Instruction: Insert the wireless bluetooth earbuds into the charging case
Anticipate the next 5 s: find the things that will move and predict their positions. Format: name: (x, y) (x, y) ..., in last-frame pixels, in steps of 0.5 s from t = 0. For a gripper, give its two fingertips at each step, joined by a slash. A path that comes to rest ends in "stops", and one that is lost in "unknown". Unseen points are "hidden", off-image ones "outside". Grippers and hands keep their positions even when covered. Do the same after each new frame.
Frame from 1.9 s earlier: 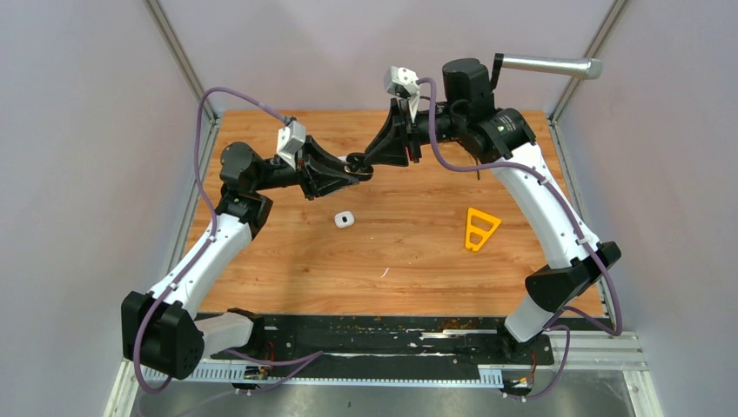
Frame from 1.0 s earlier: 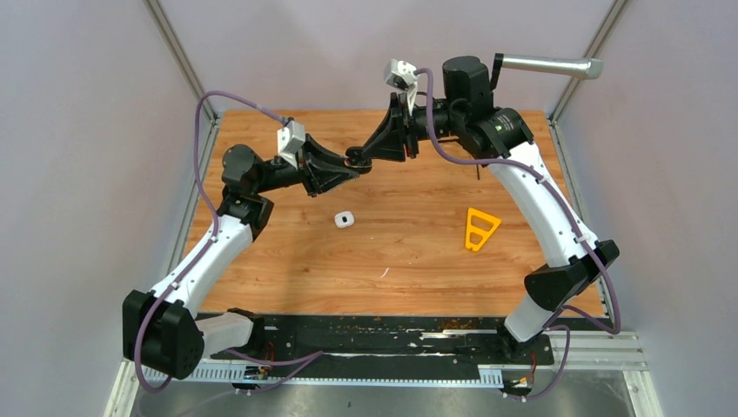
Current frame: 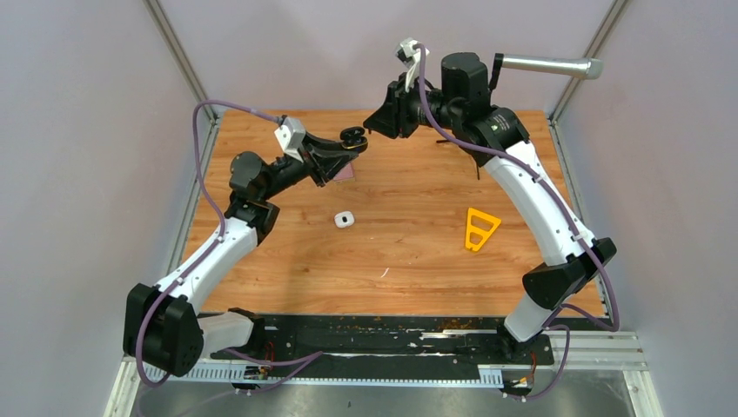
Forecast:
black charging case: (354, 138) (355, 136) (355, 136) (354, 135) (354, 135) (355, 137) (357, 138) (359, 142) (361, 150) stops
robot's left gripper: (354, 146)/(357, 152) (355, 143)/(358, 148) (355, 142)/(358, 148) (355, 142)/(358, 147) (354, 142)/(358, 148) (356, 143)/(359, 149) (356, 145)/(359, 151) (357, 149)/(360, 154) (359, 159)/(362, 165) stops
robot's right gripper: (365, 123)/(369, 120) (361, 122)/(365, 118) (359, 123)/(363, 119) (359, 124)/(363, 121) (358, 126)/(362, 122) (354, 132)/(365, 122) (360, 122)/(378, 105) (373, 155)/(381, 140) (377, 158)/(380, 145) (373, 158)/(375, 150) (374, 153)/(375, 151)

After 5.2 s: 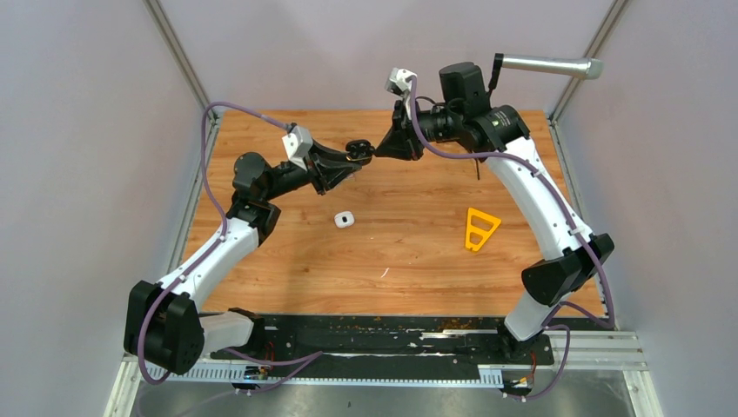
black charging case: (360, 151) (363, 159) (367, 167) (366, 177) (366, 184) (366, 185) (366, 185) (367, 185) (366, 183) (365, 180) (363, 176)
robot's left gripper: (358, 158)/(361, 164) (360, 159)/(362, 165) (364, 173)/(365, 180) (364, 184)/(365, 191) (364, 191)/(365, 197) (364, 191)/(365, 197) (365, 190)/(365, 197) (364, 192)/(365, 198) (363, 187)/(364, 194) (363, 184)/(364, 191) (361, 180)/(363, 187)
robot's right gripper: (374, 154)/(375, 152) (372, 157)/(373, 153) (383, 166)/(382, 150) (385, 188)/(380, 174) (384, 194)/(378, 182) (382, 196)/(375, 186) (382, 195)/(376, 187) (380, 194)/(376, 188) (377, 190)/(373, 183) (374, 186)/(373, 179) (371, 180)/(372, 174)

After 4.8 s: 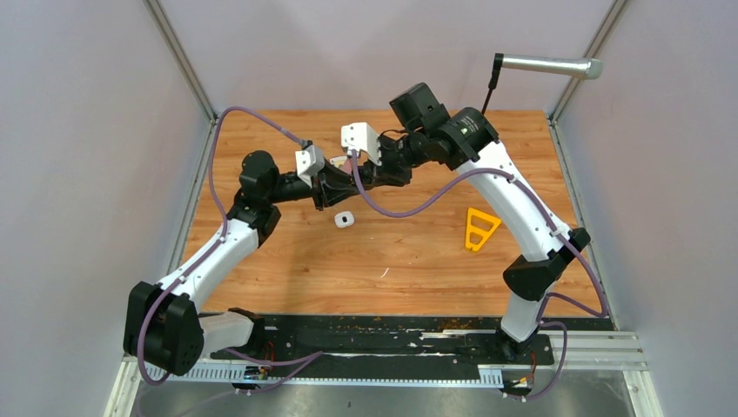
black charging case: (364, 177) (362, 174) (362, 181) (362, 177) (363, 179) (363, 179) (363, 180) (365, 179) (365, 178) (362, 184) (360, 204)
robot's left gripper: (362, 183)/(363, 189) (361, 179)/(362, 186) (361, 185)/(363, 192) (360, 184)/(362, 191) (361, 185)/(362, 191) (362, 186)/(363, 192) (362, 186)/(363, 193) (362, 186)/(363, 193) (364, 182)/(365, 189) (363, 178)/(366, 184) (353, 207)/(356, 209)
robot's right gripper: (373, 184)/(373, 177) (370, 179)/(372, 174) (364, 180)/(370, 171) (387, 173)/(394, 154) (384, 187)/(390, 162) (373, 185)/(379, 166) (368, 182)/(375, 166) (384, 187)/(383, 160) (372, 208)/(365, 177) (375, 205)/(373, 172) (413, 198)/(421, 169)

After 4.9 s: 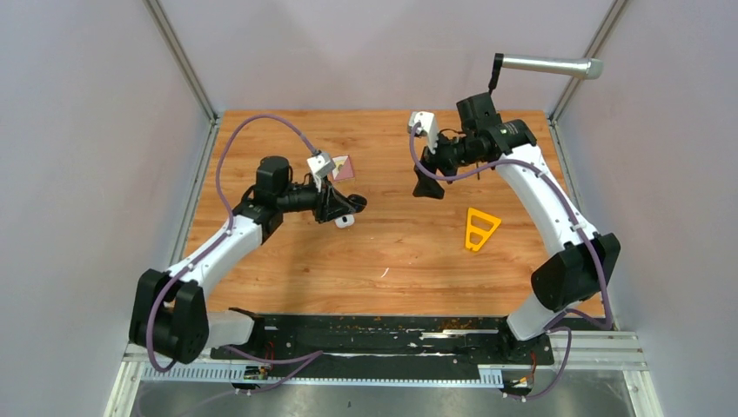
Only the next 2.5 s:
black charging case: (356, 203) (377, 208) (389, 215) stops
robot's left gripper: (352, 205)/(355, 209) (367, 201)/(370, 201) (391, 216)/(395, 216) (388, 225)/(392, 225) (378, 219)/(388, 221) (362, 167)/(378, 177)
robot's right gripper: (413, 194)/(421, 166) (417, 200)/(426, 170) (420, 201)/(430, 172) (420, 201)/(430, 171) (420, 201)/(431, 172) (421, 183)/(437, 154)

